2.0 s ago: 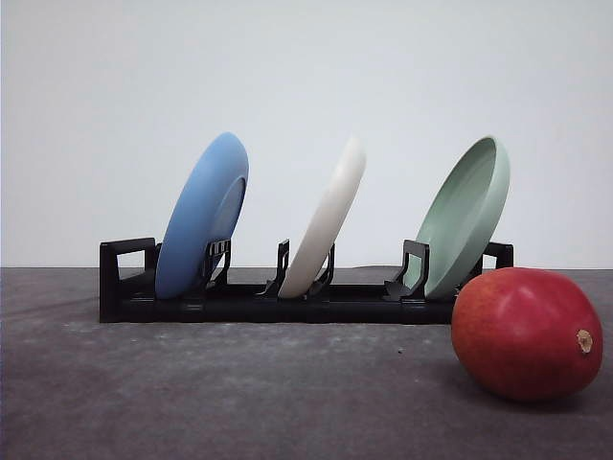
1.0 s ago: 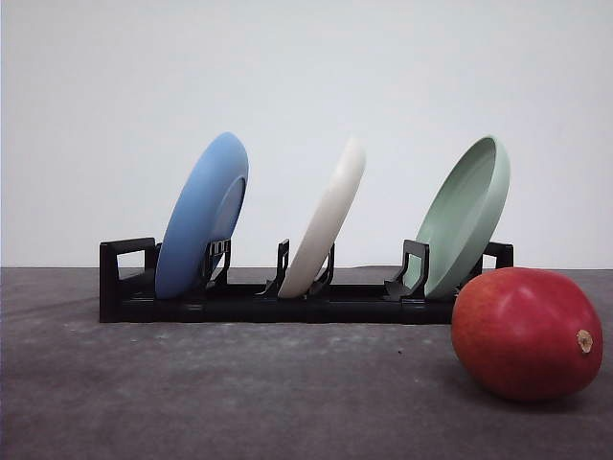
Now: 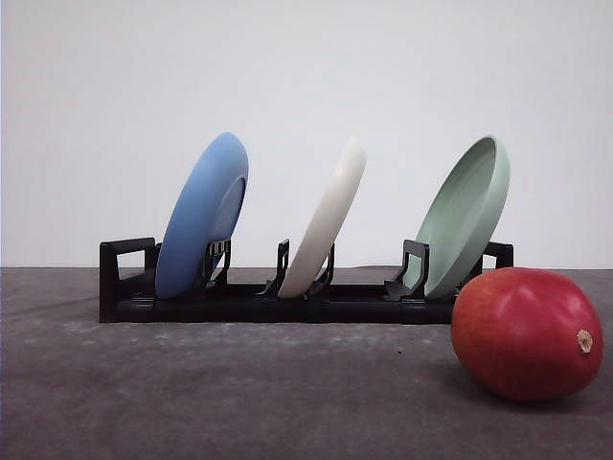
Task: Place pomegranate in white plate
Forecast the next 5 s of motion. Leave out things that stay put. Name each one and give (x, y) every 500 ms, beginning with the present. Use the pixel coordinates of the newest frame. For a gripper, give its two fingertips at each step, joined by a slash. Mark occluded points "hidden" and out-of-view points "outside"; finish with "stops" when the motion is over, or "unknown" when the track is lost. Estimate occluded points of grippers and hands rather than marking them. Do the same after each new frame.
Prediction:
white plate: (323, 218) (323, 218) (323, 218) (323, 218) (323, 218) (323, 218) (321, 218) (319, 206) (311, 151) (310, 57) (196, 46)
robot's left gripper: outside outside outside (113, 22)/outside (280, 109)/(312, 102) (345, 175)/(380, 174) (363, 203)/(365, 203) (359, 186)/(360, 186) (358, 125)/(359, 124) outside outside

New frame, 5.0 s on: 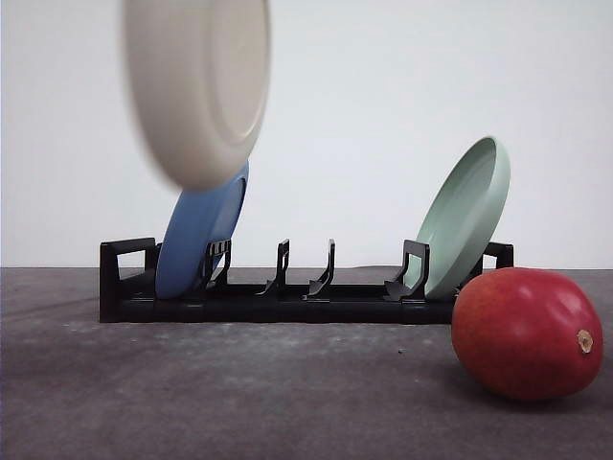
white plate: (196, 46) (184, 163) (233, 285) (252, 335) (257, 351) (262, 365) stops
red pomegranate: (527, 333) (527, 333) (527, 333) (527, 333) (527, 333) (527, 333) (527, 333) (527, 333) (527, 333) (483, 322) (411, 303)
robot's left gripper: outside (216, 172)/(216, 172) (233, 363)/(232, 369) (281, 320)/(282, 382) (330, 274)/(372, 276) (164, 142)/(199, 128) (7, 121)/(48, 110) outside/(22, 84) outside/(20, 87) stops
robot's right gripper: outside outside outside outside outside outside outside (597, 144)/outside (480, 236)/(563, 260) (454, 328)/(540, 342) (480, 341)/(551, 352)

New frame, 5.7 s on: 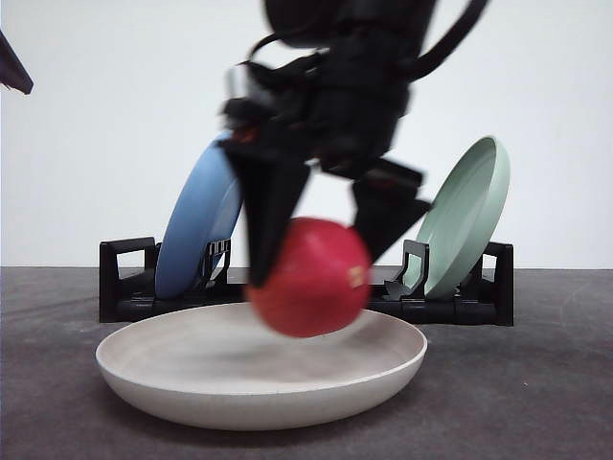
red pomegranate: (309, 277) (269, 311) (259, 318) stops
robot's left gripper: outside/(19, 89) outside/(20, 93) outside/(21, 96) outside/(21, 96) outside/(18, 100) outside outside outside outside outside outside
robot's right gripper: (252, 292)/(314, 300) (198, 338)/(266, 340) (176, 301)/(260, 308) (272, 176)/(340, 208) (486, 180)/(551, 209) (566, 207)/(570, 208) (565, 202)/(568, 203) (550, 177)/(553, 178) (543, 162)/(546, 163) stops

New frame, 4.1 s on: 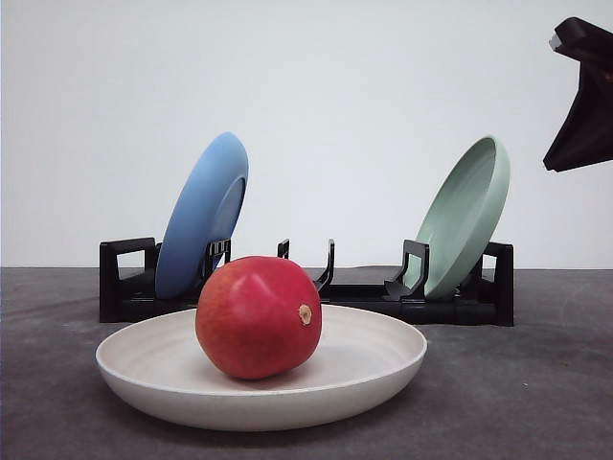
robot's right gripper: (543, 162)/(546, 163) (543, 162)/(546, 163) (543, 162)/(546, 163) outside outside outside stops

